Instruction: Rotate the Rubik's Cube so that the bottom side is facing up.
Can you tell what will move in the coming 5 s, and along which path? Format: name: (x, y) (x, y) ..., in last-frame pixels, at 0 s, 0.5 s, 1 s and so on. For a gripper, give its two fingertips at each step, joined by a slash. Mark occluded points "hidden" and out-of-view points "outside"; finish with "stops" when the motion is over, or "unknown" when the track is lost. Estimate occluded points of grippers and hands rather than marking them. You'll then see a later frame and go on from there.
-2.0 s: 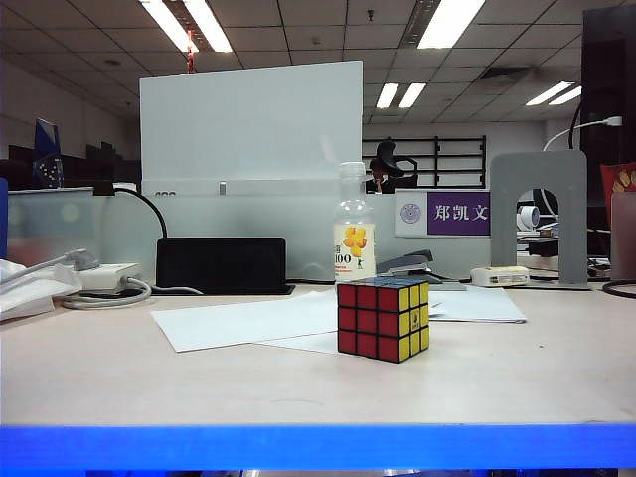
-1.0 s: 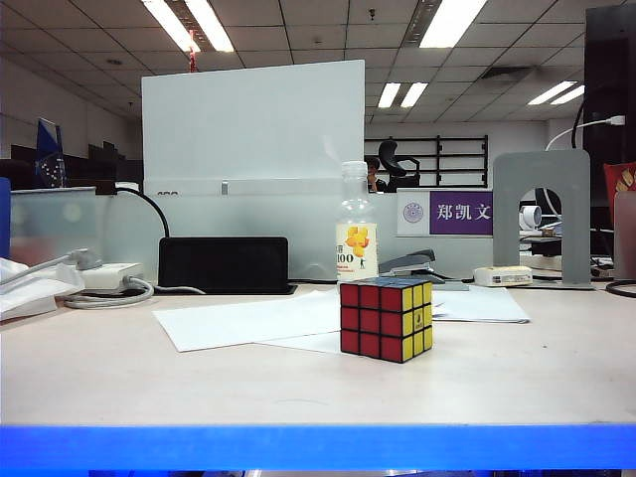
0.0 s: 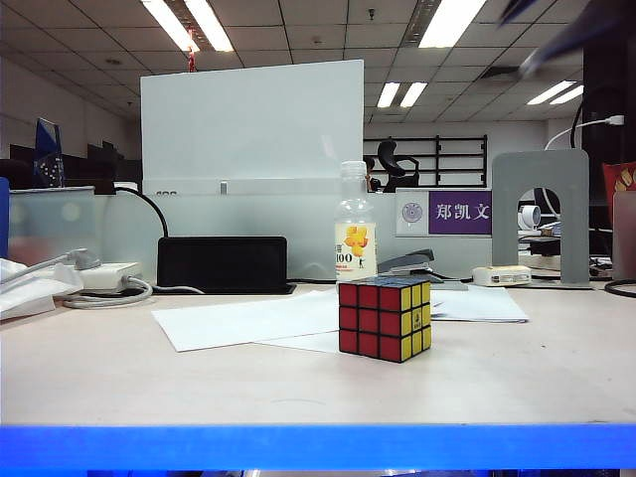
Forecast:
Rubik's Cube: (384, 318) (384, 318) (384, 318) (384, 318) (373, 316) (383, 309) (408, 306) stops
robot's right gripper: (500, 12)/(529, 56) (417, 125)/(446, 157) (422, 210)/(457, 239) (366, 238)/(405, 267) (342, 286)/(385, 296) (354, 290)/(396, 287) (351, 230)/(392, 226) (376, 230)/(415, 229) (385, 226)/(424, 244) (393, 268)/(429, 280) (407, 295)/(442, 297)

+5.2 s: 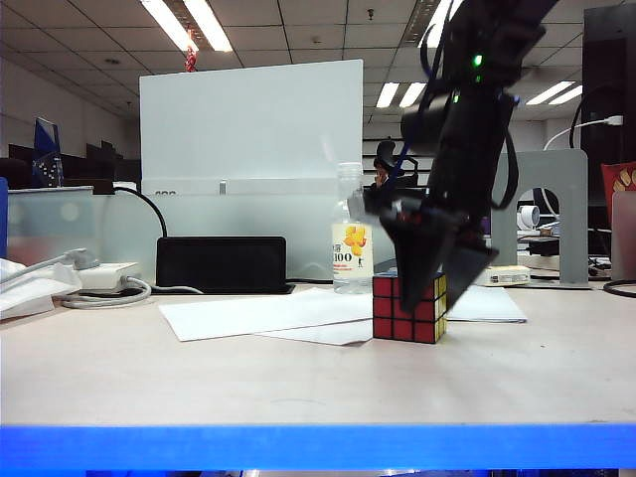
Rubik's Cube: (409, 306) (395, 304) (347, 266) (298, 176) (258, 58) hidden hidden hidden hidden hidden hidden
robot's right gripper: (403, 312)/(440, 315) (378, 309)/(413, 321) (331, 267)/(364, 303) (284, 119)/(290, 191) outside/(210, 36) outside outside stops

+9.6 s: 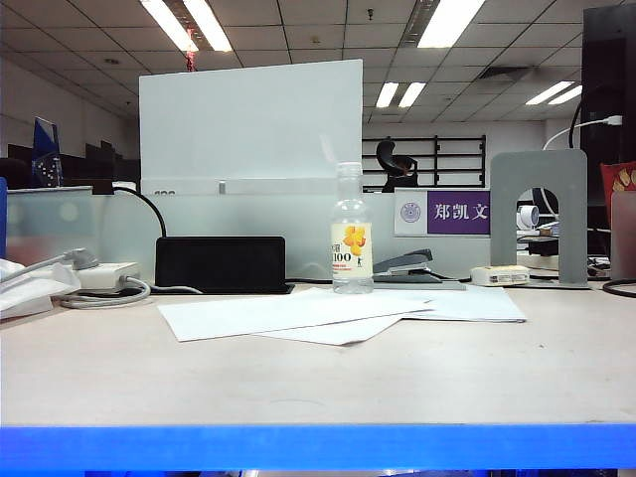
Rubik's Cube: hidden hidden hidden hidden (303, 3) (321, 53) (349, 134) (370, 238) (369, 293) (368, 304) (368, 310)
robot's left gripper: outside outside outside outside outside (275, 67)/(286, 46) (347, 136)/(359, 121) (349, 244)/(362, 238) (346, 313)/(359, 312) (341, 312)/(358, 308) (347, 303)/(364, 288)

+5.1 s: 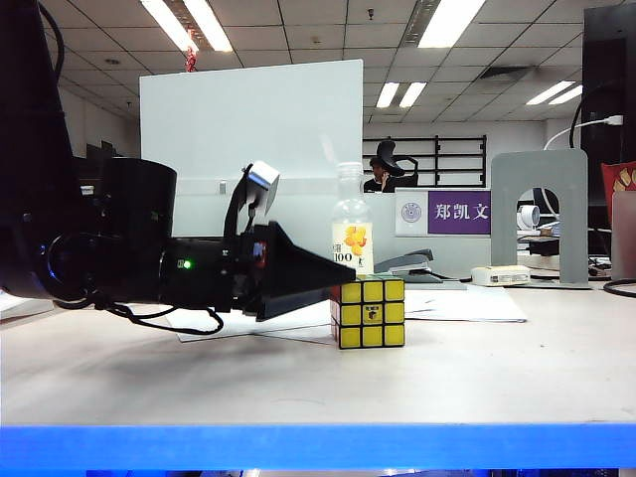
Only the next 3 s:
Rubik's Cube: (368, 311) (368, 311) (371, 311) (377, 311) (381, 311) (373, 312) (375, 312)
white paper sheet: (292, 310) (292, 310) (296, 310) (303, 310) (307, 310) (299, 311) (300, 311)
white paper sheet: (320, 316) (320, 316) (324, 316) (330, 316) (335, 316) (327, 317) (328, 317)
robot's left gripper: (348, 296)/(366, 280) (284, 70)/(304, 55) outside outside stops

